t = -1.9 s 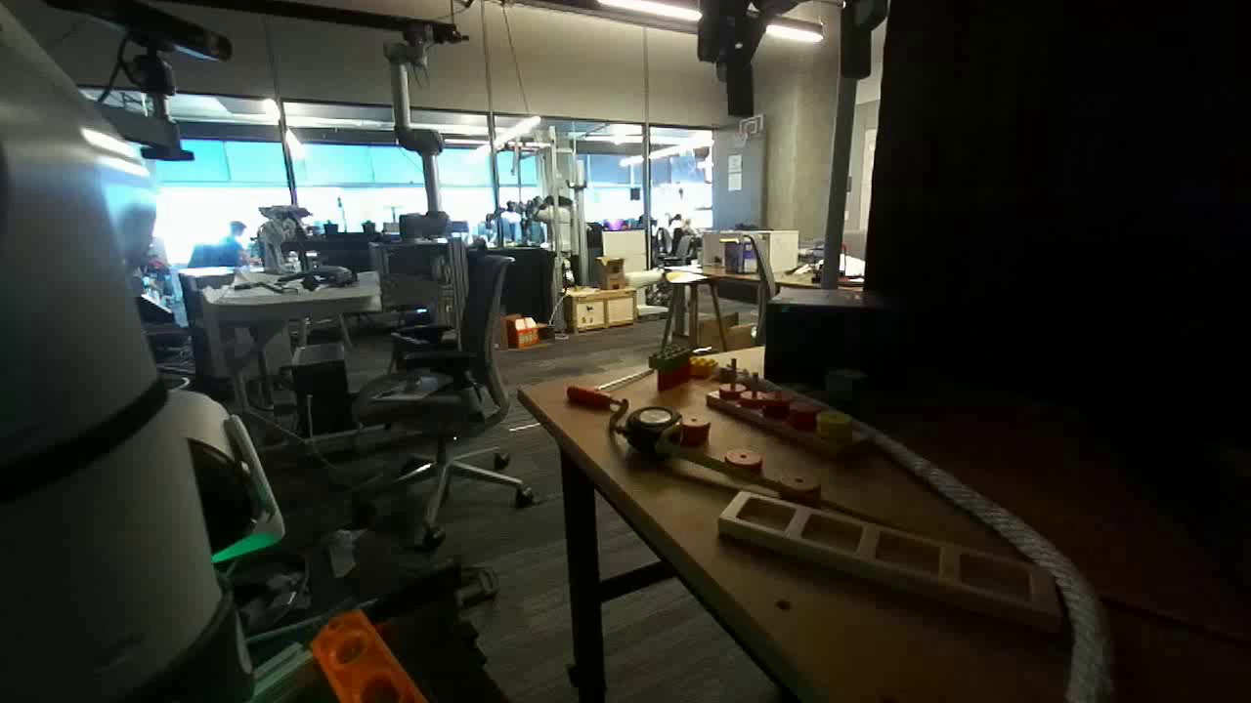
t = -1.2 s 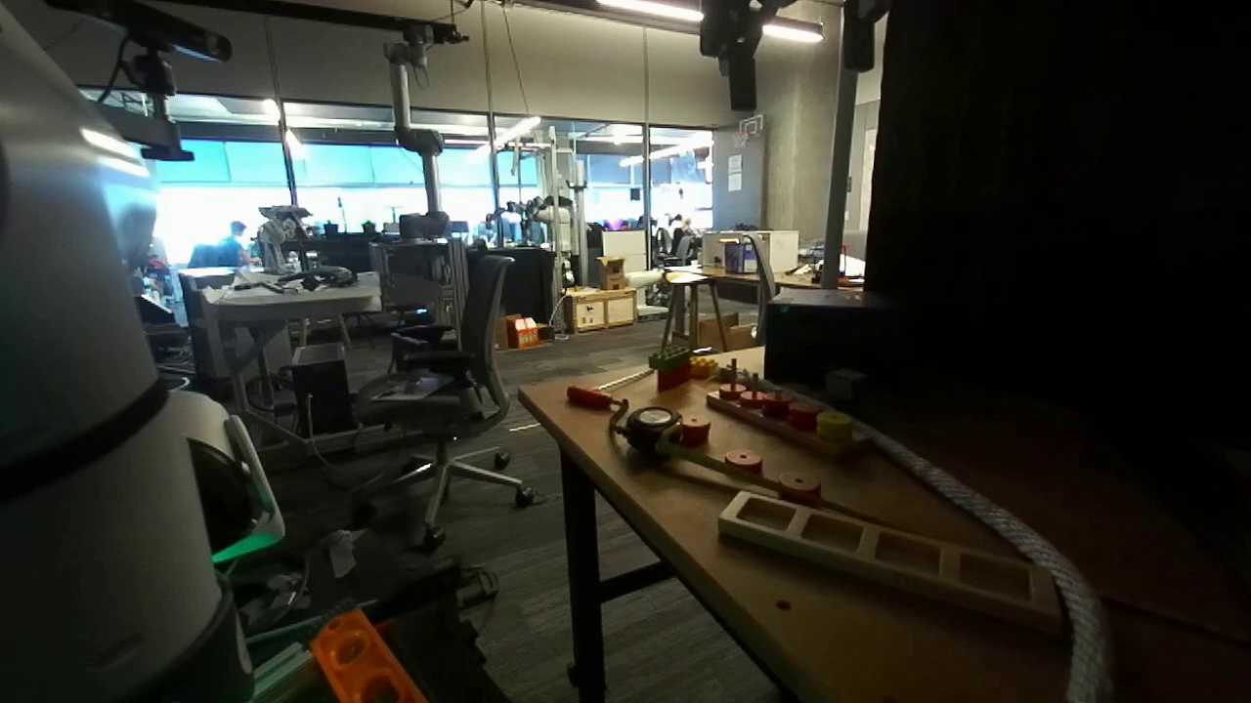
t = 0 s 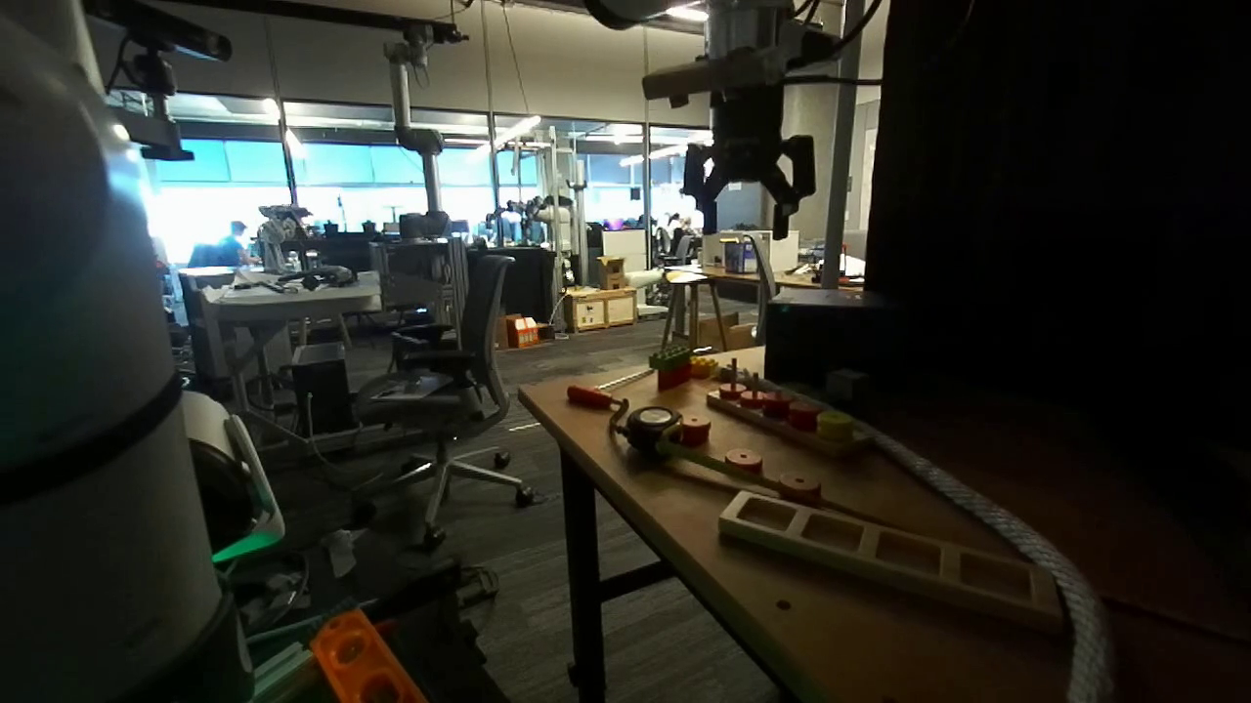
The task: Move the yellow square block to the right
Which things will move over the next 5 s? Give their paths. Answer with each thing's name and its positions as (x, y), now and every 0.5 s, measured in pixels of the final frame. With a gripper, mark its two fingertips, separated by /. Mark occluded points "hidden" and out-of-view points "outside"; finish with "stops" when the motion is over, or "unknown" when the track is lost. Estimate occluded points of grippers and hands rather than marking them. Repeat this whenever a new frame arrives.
gripper: (781, 238)/(714, 235) (769, 287)/(709, 279) (782, 309)/(722, 299) (812, 337)/(751, 325) (830, 361)/(769, 347) (836, 372)/(777, 359) (839, 380)/(781, 367) (838, 383)/(781, 370) (835, 388)/(779, 375) (832, 392)/(778, 378) (816, 395)/(791, 388)

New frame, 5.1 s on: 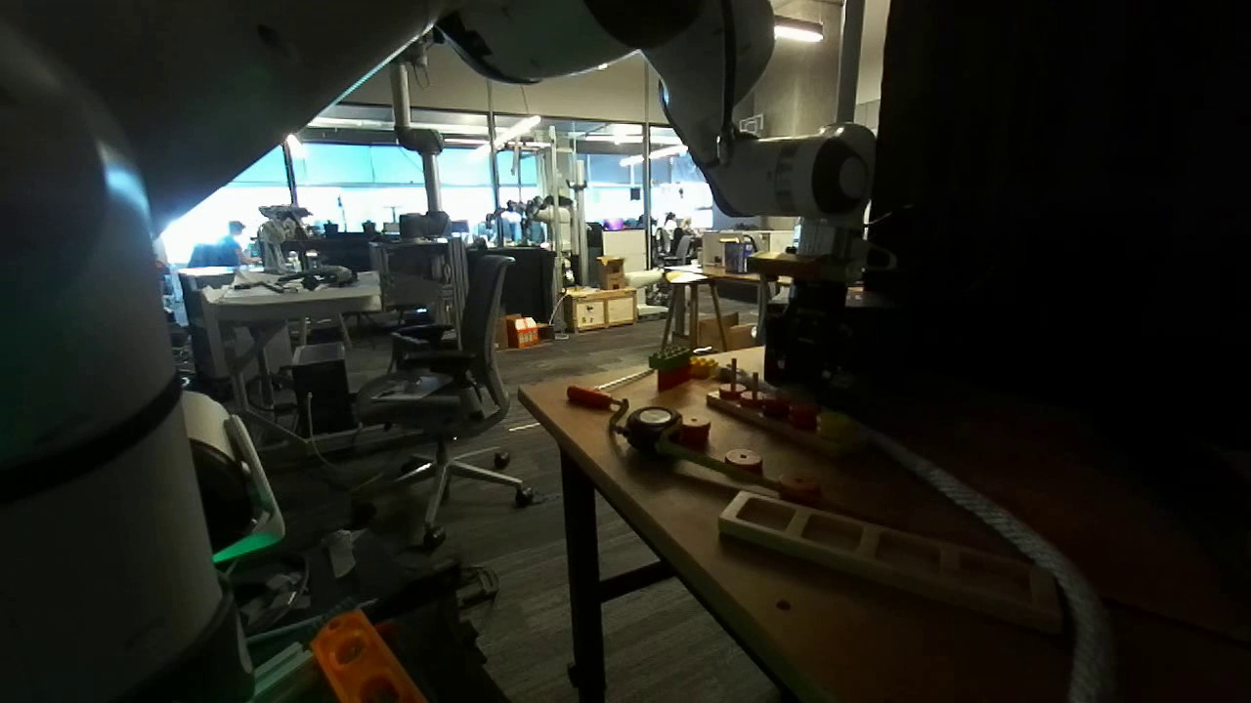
yellow square block: (800, 394) (786, 360) (791, 282) (817, 279) (835, 315) (835, 344) (828, 368) (831, 386) stops
gripper: (815, 395)/(791, 388) (807, 375)/(783, 369) (807, 275)/(784, 274) (837, 270)/(812, 270) (860, 316)/(834, 313) (859, 346)/(834, 340) (849, 374)/(825, 365) (853, 394)/(829, 383) stops

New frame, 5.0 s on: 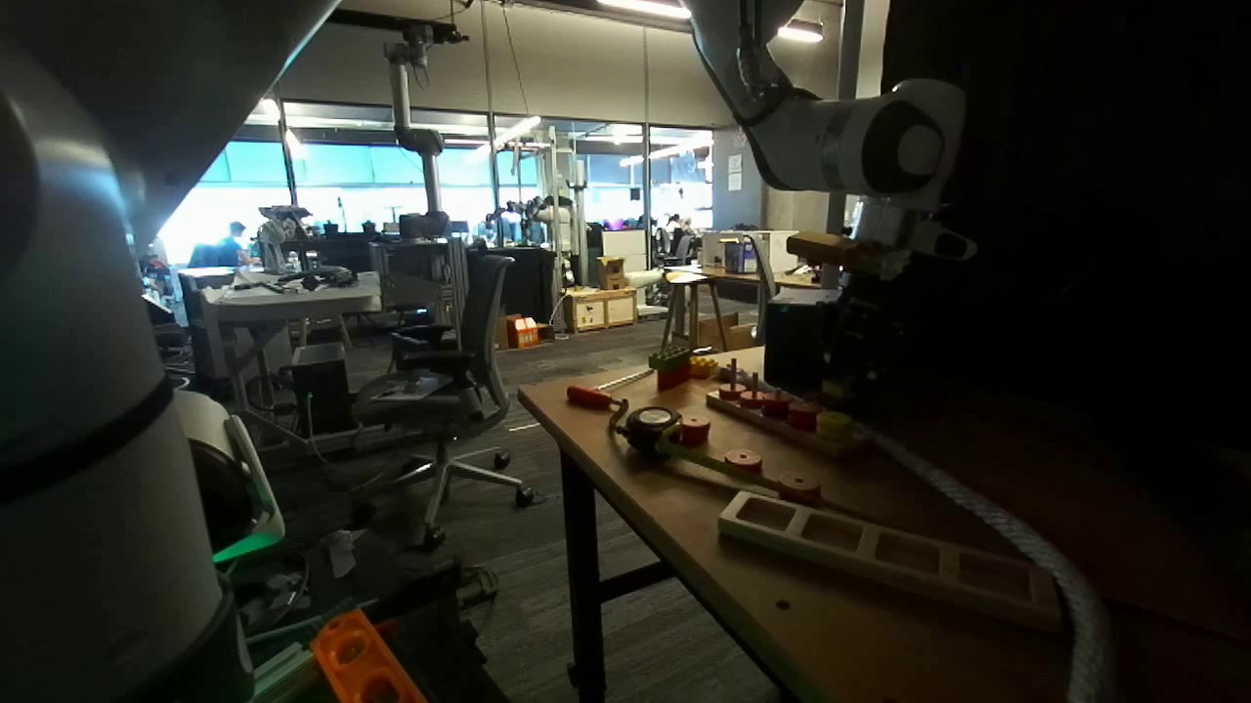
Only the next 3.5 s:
gripper: (859, 396)/(835, 385) (866, 400)/(834, 385) (881, 399)/(826, 374) (860, 315)/(806, 301) (842, 196)/(785, 208) (817, 111)/(761, 147) (777, 79)/(715, 125) (676, 38)/(611, 68)

